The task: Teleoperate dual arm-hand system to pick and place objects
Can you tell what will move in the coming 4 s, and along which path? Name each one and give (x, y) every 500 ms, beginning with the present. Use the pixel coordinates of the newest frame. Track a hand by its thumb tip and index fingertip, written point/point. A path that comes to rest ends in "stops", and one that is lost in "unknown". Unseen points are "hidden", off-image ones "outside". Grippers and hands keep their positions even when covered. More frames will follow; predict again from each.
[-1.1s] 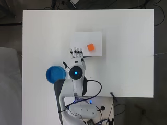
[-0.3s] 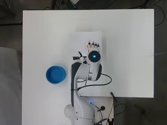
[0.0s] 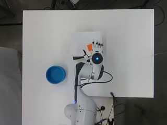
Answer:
orange cube: (91, 47) (91, 47) (91, 47) (82, 41) (62, 54) (57, 64) (54, 72) (53, 76) hidden
five-fingered robot hand: (83, 50)/(93, 39) (81, 45)/(91, 35) (88, 48)/(93, 42) (79, 43)/(84, 36) (60, 58)/(62, 49) (55, 68)/(57, 59) (52, 76)/(54, 67) (49, 75)/(54, 62) (47, 65)/(53, 48)

